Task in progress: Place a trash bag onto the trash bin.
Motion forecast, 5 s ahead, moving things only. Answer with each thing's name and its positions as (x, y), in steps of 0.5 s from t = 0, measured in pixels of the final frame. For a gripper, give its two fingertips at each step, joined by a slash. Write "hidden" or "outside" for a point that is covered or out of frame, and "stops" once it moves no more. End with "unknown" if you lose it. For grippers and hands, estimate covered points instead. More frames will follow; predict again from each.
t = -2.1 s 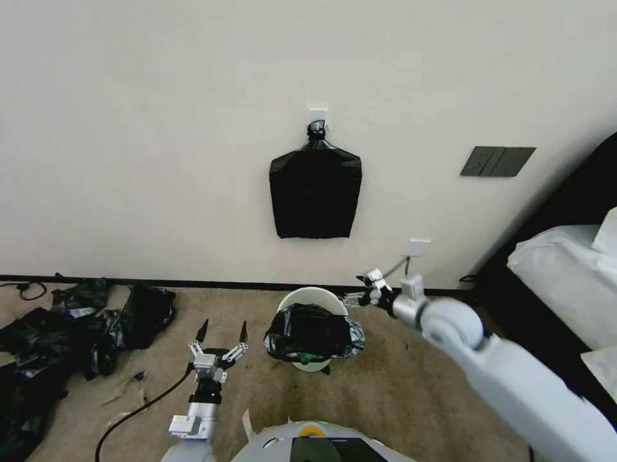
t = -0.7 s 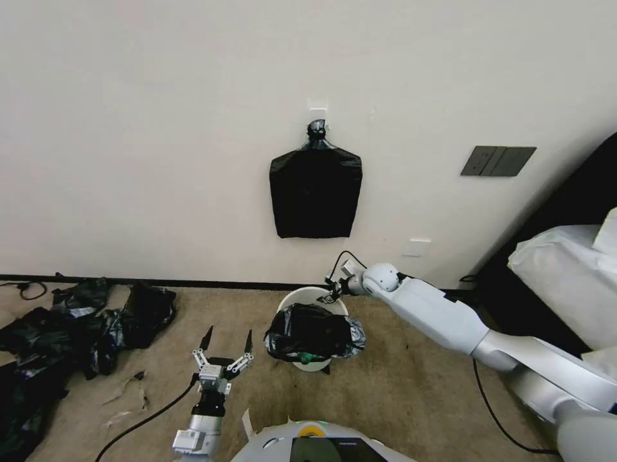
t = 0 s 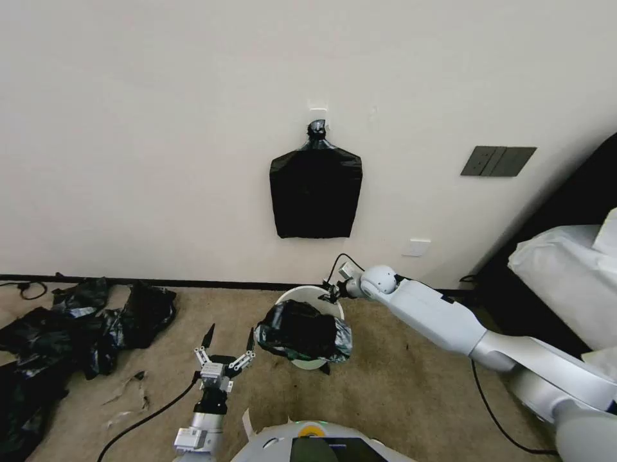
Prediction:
white trash bin: (308, 327) (313, 315) (316, 318) (319, 322) (320, 326) (319, 329) (318, 333) stops
robot's left gripper: (215, 325)/(252, 328) (213, 324)/(250, 327) (214, 318)/(251, 320) (217, 314)/(253, 316) (217, 315)/(253, 316) (218, 316)/(254, 317) (221, 316)/(257, 318) (226, 325)/(261, 326) (233, 327)/(267, 327) (242, 325)/(274, 325) (249, 323)/(280, 324)
robot's right gripper: (320, 296)/(320, 297) (326, 287)/(326, 287) (346, 290)/(345, 290) (354, 309)/(354, 308) (352, 323)/(352, 323) (348, 330)/(348, 330) (363, 325)/(349, 320) (346, 306)/(319, 306) (327, 310)/(304, 308) (318, 313)/(306, 312) (311, 312)/(311, 312)

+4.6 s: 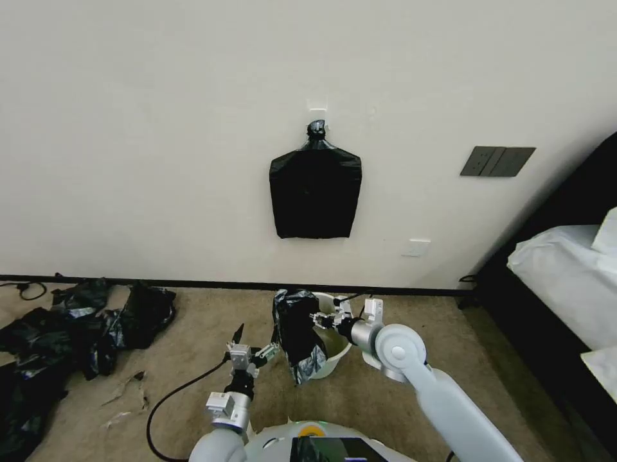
white trash bin: (317, 335) (317, 335) (317, 335) (317, 335) (317, 335) (317, 335) (313, 330) (308, 324) (300, 319) stops
black trash bag: (298, 335) (299, 333) (300, 331) (301, 330) (300, 329) (299, 329) (297, 326) (294, 321) (299, 316) stops
robot's left gripper: (244, 325)/(276, 325) (250, 324)/(281, 325) (261, 325)/(290, 322) (272, 319)/(299, 316) (270, 326)/(294, 322) (280, 328)/(290, 326) (281, 328)/(282, 328) (274, 322)/(274, 322) (267, 317)/(268, 316) stops
robot's right gripper: (317, 313)/(307, 312) (312, 311)/(312, 311) (317, 309)/(317, 309) (314, 310)/(314, 310) (314, 307)/(314, 307) (315, 306)/(315, 306) (314, 309)/(314, 309) (326, 300)/(326, 300) (348, 296)/(347, 296) (356, 300)/(355, 300) (359, 289)/(343, 299)

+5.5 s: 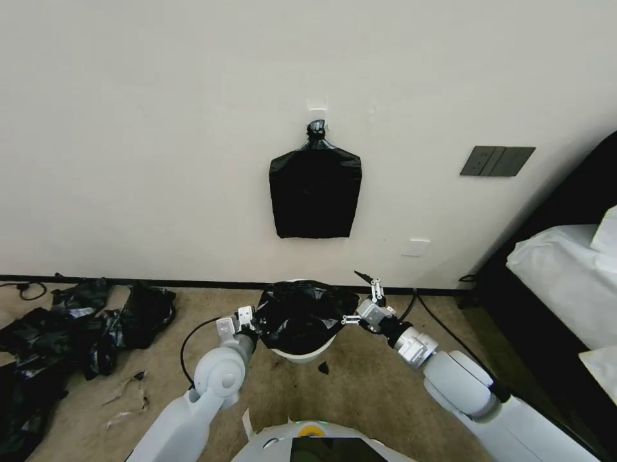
white trash bin: (300, 320) (301, 323) (307, 329) (309, 332) (310, 334) (312, 340) (316, 344) (320, 347) (322, 348) (318, 344) (315, 340)
black trash bag: (304, 316) (306, 320) (310, 326) (314, 329) (314, 330) (315, 331) (320, 335) (324, 338) (325, 340) (321, 337) (316, 334)
robot's left gripper: (266, 315)/(267, 315) (266, 313)/(267, 313) (272, 316)/(273, 316) (275, 319)/(275, 319) (275, 316)/(275, 316) (280, 315)/(280, 315) (292, 316)/(293, 316) (297, 312)/(297, 313) (287, 311)/(287, 312) stops
robot's right gripper: (356, 273)/(333, 300) (338, 282)/(333, 312) (322, 298)/(325, 321) (320, 310)/(323, 319) (321, 312)/(321, 312) (332, 273)/(332, 273) (340, 283)/(340, 283) (346, 301)/(346, 301) (345, 298)/(339, 304) (360, 286)/(345, 299) (366, 287)/(352, 311)

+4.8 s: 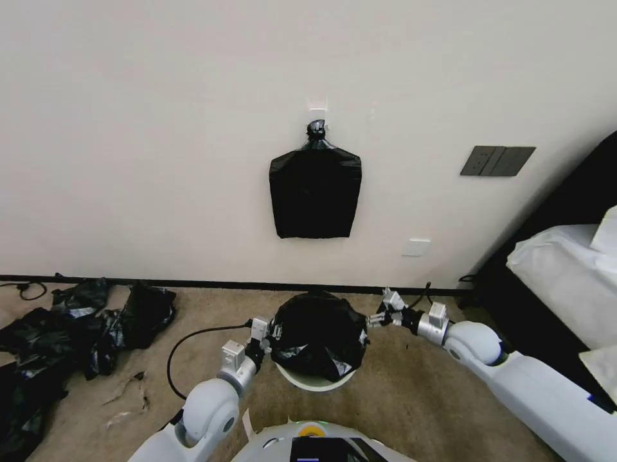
white trash bin: (316, 342) (312, 337) (308, 326) (307, 323) (307, 322) (305, 317) (304, 310) (299, 309) (293, 308) (302, 319) (310, 329)
black trash bag: (318, 336) (313, 330) (306, 321) (305, 318) (306, 318) (306, 312) (306, 305) (301, 305) (295, 305) (304, 315) (311, 325)
robot's left gripper: (284, 313)/(285, 313) (279, 313)/(280, 313) (271, 308)/(272, 308) (272, 306)/(273, 306) (272, 305)/(272, 305) (272, 301)/(273, 301) (271, 296)/(272, 296) (268, 299)/(268, 299) (260, 298)/(260, 298) (270, 300)/(271, 300) (276, 306)/(277, 306)
robot's right gripper: (366, 288)/(351, 311) (377, 278)/(358, 296) (365, 298)/(344, 308) (354, 305)/(339, 311) (348, 304)/(346, 305) (354, 304)/(353, 304) (346, 319)/(346, 319) (353, 316)/(345, 317) (368, 312)/(348, 317) (344, 307)/(320, 324) (343, 323)/(322, 338)

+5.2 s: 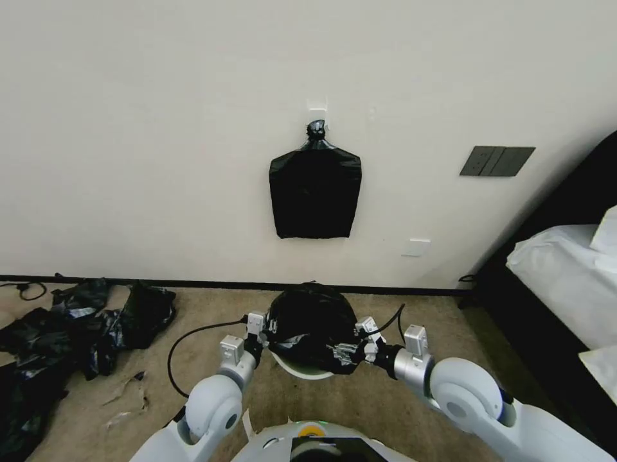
white trash bin: (311, 332) (311, 327) (311, 322) (304, 315) (304, 314) (305, 314) (306, 315) (301, 312) (291, 307) (300, 316) (312, 324)
black trash bag: (313, 328) (312, 324) (311, 320) (304, 316) (304, 316) (305, 317) (306, 317) (301, 313) (291, 307) (300, 316) (312, 324)
robot's left gripper: (278, 308)/(278, 308) (277, 308)/(278, 309) (276, 307)/(277, 307) (267, 303)/(268, 303) (270, 305)/(271, 305) (271, 308)/(272, 308) (273, 313)/(273, 313) (269, 309)/(269, 309) (261, 303)/(261, 303) (266, 306)/(267, 306) (281, 310)/(281, 310)
robot's right gripper: (337, 326)/(321, 339) (331, 336)/(328, 339) (318, 331)/(318, 332) (312, 354)/(312, 354) (303, 364)/(302, 364) (307, 364)/(307, 364) (314, 362)/(314, 362) (317, 358)/(311, 367) (326, 353)/(309, 380) (334, 324)/(313, 337) (318, 324)/(313, 326)

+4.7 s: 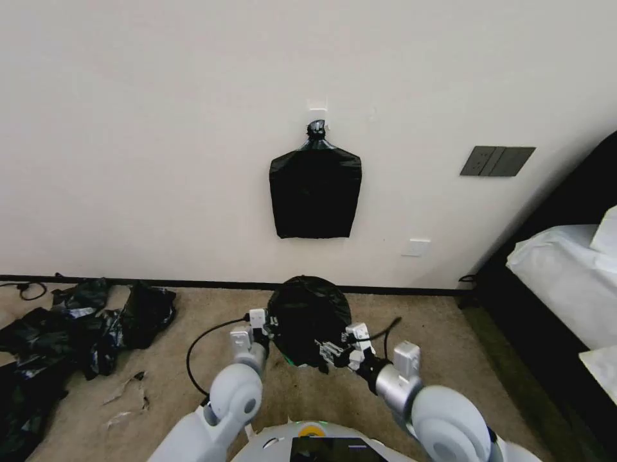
white trash bin: (308, 322) (314, 324) (319, 325) (323, 327) (325, 331) (325, 332) (322, 330) (315, 333) (312, 338) stops
black trash bag: (308, 322) (314, 324) (319, 325) (323, 327) (325, 331) (325, 332) (322, 330) (315, 333) (312, 338) stops
robot's left gripper: (275, 309)/(275, 309) (281, 311)/(281, 311) (284, 309)/(284, 309) (287, 311)/(287, 311) (287, 312)/(287, 312) (288, 314)/(289, 314) (286, 313)/(286, 313) (283, 319)/(283, 319) (280, 330)/(281, 330) (277, 332)/(283, 330) (267, 334)/(290, 328)
robot's right gripper: (326, 327)/(311, 333) (312, 323)/(312, 323) (310, 322)/(310, 322) (309, 324)/(309, 324) (310, 326)/(310, 327) (310, 328)/(310, 328) (308, 326)/(306, 326) (317, 317)/(299, 325) (332, 309)/(302, 325) stops

